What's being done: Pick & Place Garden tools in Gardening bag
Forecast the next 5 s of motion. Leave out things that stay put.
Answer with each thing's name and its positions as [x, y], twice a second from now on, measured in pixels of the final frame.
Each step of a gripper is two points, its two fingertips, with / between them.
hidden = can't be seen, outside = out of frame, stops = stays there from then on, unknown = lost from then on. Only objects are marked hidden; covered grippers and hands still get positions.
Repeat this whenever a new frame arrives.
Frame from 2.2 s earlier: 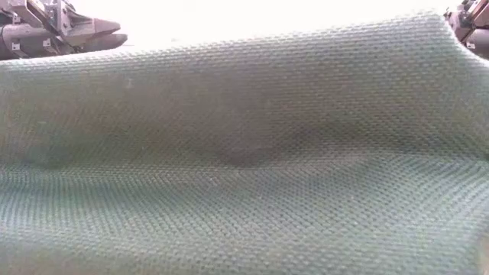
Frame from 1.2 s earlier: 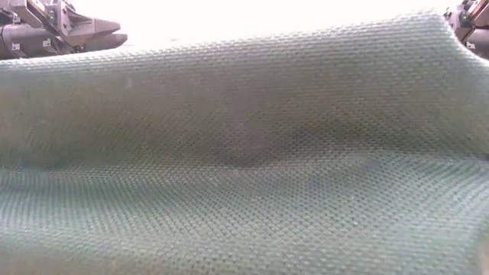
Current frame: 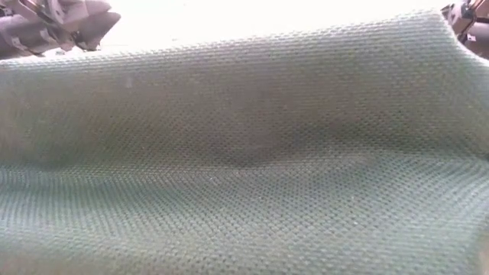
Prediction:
beige and green gardening bag: [244, 157] [244, 157] [244, 157] [244, 157] [244, 157] [244, 157] [244, 157] [244, 157] [239, 160] [232, 163] [224, 160]
robot's left gripper: [125, 13]/[117, 4] outside [188, 14]/outside [183, 45]/[172, 21] [187, 54]/[171, 26] [200, 110]/[186, 91] [201, 110]/[175, 78] [197, 150]/[168, 129] [196, 148]/[173, 136] [180, 145]/[179, 145] [175, 133]/[175, 133]
robot's right gripper: [397, 20]/[387, 38] [389, 30]/[384, 46] [393, 23]/[386, 40] [397, 18]/[388, 35] [397, 18]/[388, 35] [397, 19]/[387, 36] [396, 22]/[387, 38] stops

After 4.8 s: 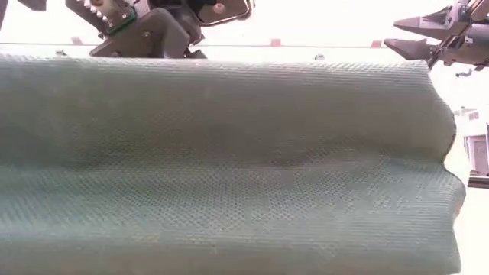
beige and green gardening bag: [228, 166] [217, 150] [220, 128] [214, 113] [207, 114] [209, 112] [209, 110] stops
robot's left gripper: [177, 148]/[177, 148] [208, 69]/[208, 69] [216, 41]/[216, 41] outside outside outside outside outside outside outside outside
robot's right gripper: [395, 23]/[386, 40] [395, 24]/[386, 40] [395, 24]/[386, 41] [394, 27]/[385, 42] [392, 34]/[382, 51] [364, 45]/[357, 61] [328, 63]/[325, 81] [302, 59]/[297, 81] [284, 27]/[279, 48] [268, 48]/[264, 63] [265, 59]/[259, 71]

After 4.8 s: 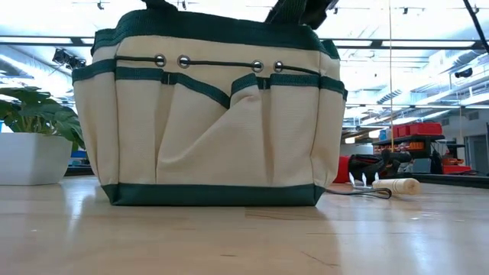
beige and green gardening bag: [209, 108] [210, 107] [210, 107] [209, 106] [209, 105] [209, 105] [209, 105] [209, 106] [208, 107] [205, 105] [202, 100]
robot's left gripper: outside outside outside outside outside outside [199, 39]/[186, 19] [186, 73]/[176, 63] [157, 58]/[156, 57] [132, 50]/[130, 49] [105, 57]/[104, 56]
robot's right gripper: [257, 38]/[252, 53] [269, 62]/[262, 72] [268, 82]/[261, 91] [267, 86]/[264, 90] [267, 88]/[267, 88] [267, 88]/[267, 88] [267, 88]/[267, 88] [267, 88]/[267, 88] [268, 98]/[268, 98] [270, 106]/[270, 106] [270, 95]/[270, 95]

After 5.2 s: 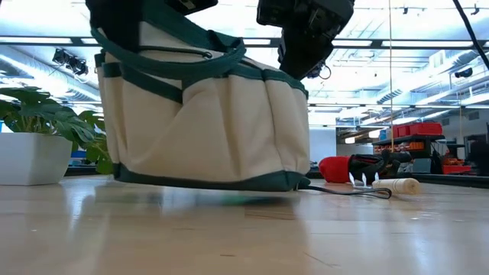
robot's left gripper: [114, 59]/[112, 59] [140, 57]/[131, 53] [179, 57]/[155, 42] [203, 61]/[179, 36] [223, 5]/outside [215, 16]/[210, 12] [211, 23]/[211, 23] [199, 58]/[205, 58] [209, 101]/[220, 100] [216, 115]/[229, 114] [216, 125]/[227, 125]
robot's right gripper: [272, 96]/[272, 96] [265, 86]/[264, 88] [265, 81]/[262, 89] [264, 77]/[259, 89] [261, 60]/[256, 73] [266, 43]/[263, 56] [285, 40]/[279, 54] [301, 43]/[296, 54] [302, 50]/[299, 58] [297, 54]/[297, 59] [278, 86]/[283, 84]

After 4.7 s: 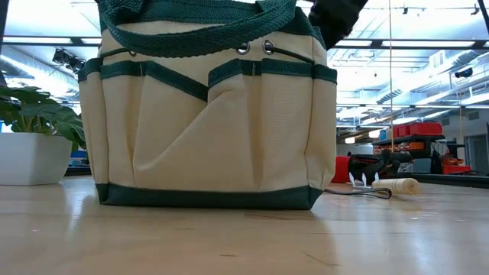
robot's left gripper: [216, 124]/[228, 123] [216, 125]/[228, 125] [216, 124]/[228, 124] [217, 125]/[228, 124] [221, 125]/[232, 125] [224, 124]/[235, 122] [223, 126]/[233, 125] [223, 127]/[233, 126] [227, 124]/[237, 123] [226, 125]/[236, 123] [222, 128]/[232, 128]
robot's right gripper: [294, 70]/[296, 70] [269, 90]/[275, 90] [260, 103]/[268, 105] [254, 115]/[263, 117] [257, 116]/[268, 117] [249, 132]/[260, 132] [237, 130]/[247, 130] [236, 131]/[246, 132] [239, 131]/[244, 132] [240, 131]/[245, 131] [252, 99]/[257, 100]

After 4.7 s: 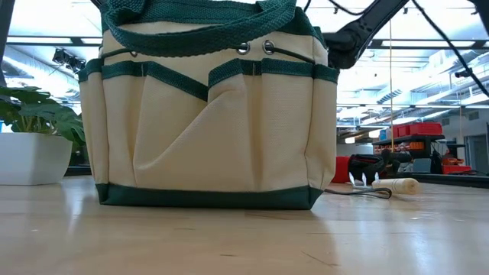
bright green garden tool: hidden hidden hidden [270, 20] [270, 9] [251, 6] [240, 7] [237, 9] [235, 14] [233, 19] hidden
robot's right gripper: [243, 119]/[248, 119] [257, 84]/[262, 85] [264, 29]/[268, 35] outside outside outside outside outside outside outside outside/[232, 6]

